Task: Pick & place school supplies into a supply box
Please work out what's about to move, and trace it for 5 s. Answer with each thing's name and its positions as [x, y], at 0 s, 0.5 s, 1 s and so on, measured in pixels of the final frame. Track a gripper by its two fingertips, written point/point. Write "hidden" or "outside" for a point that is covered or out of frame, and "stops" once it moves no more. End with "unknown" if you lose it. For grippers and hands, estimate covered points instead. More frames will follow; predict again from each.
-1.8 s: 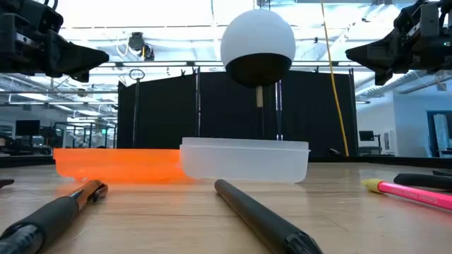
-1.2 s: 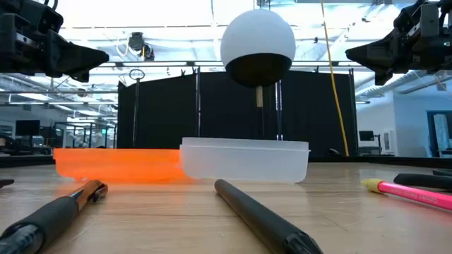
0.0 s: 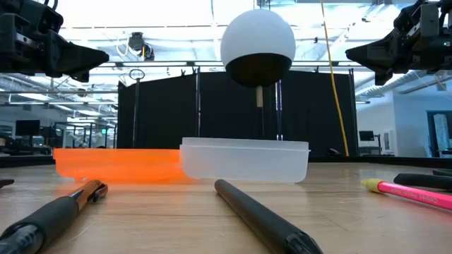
robot's right gripper: [346, 60]/[346, 60] [346, 60]/[346, 60] [346, 60]/[346, 60] [346, 60]/[346, 60] [346, 61]/[346, 61] [345, 33]/[345, 33] [296, 3]/[296, 3] [329, 6]/[329, 6] outside outside outside

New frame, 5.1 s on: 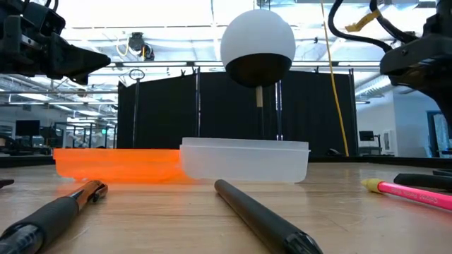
dark pencil with eraser: hidden hidden hidden hidden hidden hidden [280, 23] [263, 61] [228, 125] [225, 135] [230, 139]
robot's right gripper: outside outside outside outside outside outside [291, 40]/[291, 41] [251, 79]/[252, 80] [222, 120]/[223, 121] [227, 129]/[227, 130] [225, 127]/[226, 128]

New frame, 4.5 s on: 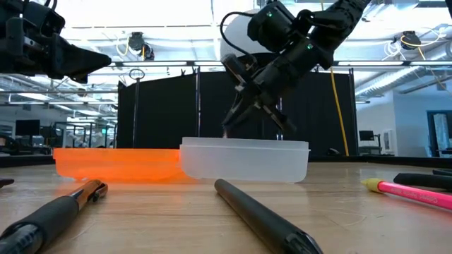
robot's left gripper: [111, 61]/[108, 59] [111, 60]/[108, 59] [111, 58]/[109, 57] [112, 59]/[109, 57] [112, 59]/[109, 57] [112, 56]/[110, 54] [112, 48]/[110, 46] [117, 74]/[117, 72] [116, 70]/[116, 68] [116, 78]/[116, 76] [116, 79]/[116, 77]
robot's right gripper: [227, 129]/[227, 130] [225, 127]/[226, 128] [225, 138]/[226, 139] [226, 143]/[231, 147] [217, 126]/[224, 134] [268, 79]/[269, 80] [292, 81]/[292, 81] [303, 99]/[303, 99] [315, 90]/[315, 90] [320, 73]/[320, 73] [334, 64]/[334, 64]

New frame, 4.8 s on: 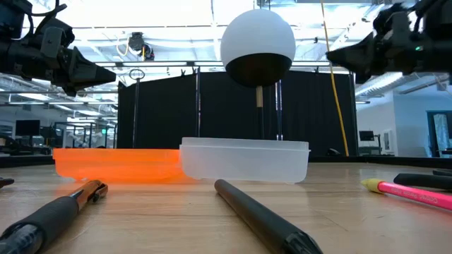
pink pen: hidden hidden hidden hidden hidden hidden hidden hidden hidden [182, 49] [222, 97]
robot's left gripper: [116, 79]/[116, 77] [114, 94]/[114, 92] [74, 87]/[74, 86] outside outside outside outside outside outside [194, 44]/[196, 41] [225, 99]/[227, 97]
robot's right gripper: [328, 67]/[328, 67] [341, 51]/[341, 51] [341, 52]/[341, 52] [353, 33]/[353, 33] [353, 30]/[353, 30] stops

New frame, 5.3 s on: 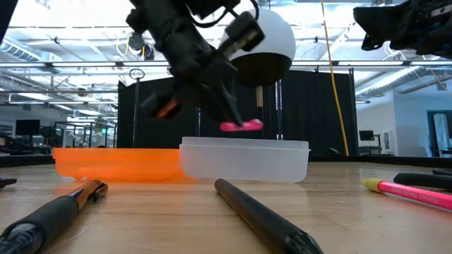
pink pen: [242, 126] [243, 145] hidden hidden hidden hidden hidden hidden hidden hidden hidden
robot's left gripper: [239, 128]/[241, 126] [239, 143]/[242, 141] [233, 147]/[235, 146] [239, 144]/[248, 137] [271, 60]/[275, 46] outside [118, 61]/[118, 61] [116, 73]/[116, 73] [130, 57]/[130, 57] [104, 34]/[104, 34] [112, 28]/[110, 28]
robot's right gripper: [353, 27]/[353, 27] [353, 25]/[353, 25] [353, 25]/[353, 25] [353, 25]/[353, 25] [353, 25]/[353, 25] [354, 19]/[354, 19] [341, 39]/[341, 39] [325, 61]/[325, 61] [289, 28]/[289, 28] outside [383, 88]/[384, 88]

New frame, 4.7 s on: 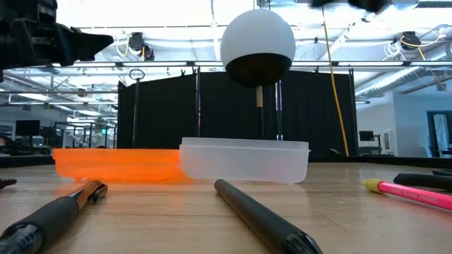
pink pencil with yellow eraser: [412, 193] [412, 193] [412, 193] [412, 193] [412, 193] [413, 193] [415, 191] [417, 188] [330, 84] [250, 64] [222, 125]
robot's left gripper: [113, 39]/[111, 39] [112, 31]/[111, 31] [113, 33]/[111, 32] [113, 34]/[111, 33] [114, 39]/[112, 38] [114, 39]/[112, 38] [114, 39]/[112, 39] [114, 40]/[112, 39] [114, 40]/[112, 39] [114, 41]/[112, 40] [118, 51]/[117, 50]
robot's right gripper: [317, 11]/[317, 11] [370, 113]/[372, 114] [352, 119]/[371, 128] [347, 149]/[368, 160] [365, 113]/[382, 123] [368, 159]/[383, 163] [390, 193]/[402, 191] [392, 210]/[401, 208] [323, 116]/[324, 116] [232, 70]/[233, 71] [213, 129]/[215, 130]

